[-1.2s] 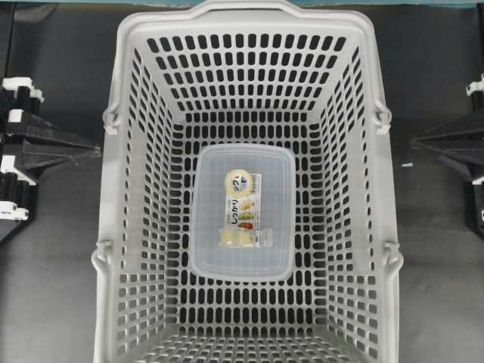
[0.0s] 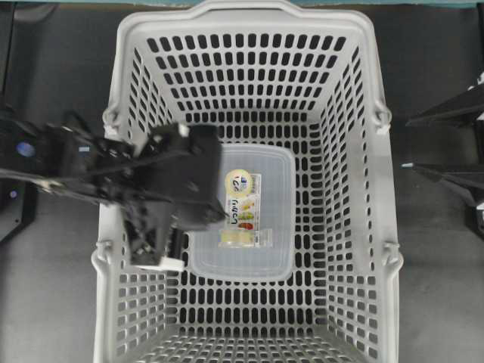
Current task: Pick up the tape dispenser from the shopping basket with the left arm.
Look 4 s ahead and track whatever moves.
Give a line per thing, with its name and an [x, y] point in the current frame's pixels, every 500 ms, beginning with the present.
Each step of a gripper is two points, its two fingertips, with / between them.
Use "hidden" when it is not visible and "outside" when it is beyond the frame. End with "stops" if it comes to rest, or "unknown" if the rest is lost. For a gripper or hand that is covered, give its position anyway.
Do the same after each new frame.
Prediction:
clear tape dispenser with yellowish tape: [245, 237] [245, 237] [245, 235] [246, 224] [245, 211] [247, 209] [249, 210] [251, 210] [253, 211]
left gripper: [225, 218]/[225, 170] [234, 259]/[235, 193] [237, 259]/[239, 209] [240, 239]/[240, 212] [239, 226]/[240, 196] [241, 223]/[242, 193] [243, 224]/[245, 194] stops

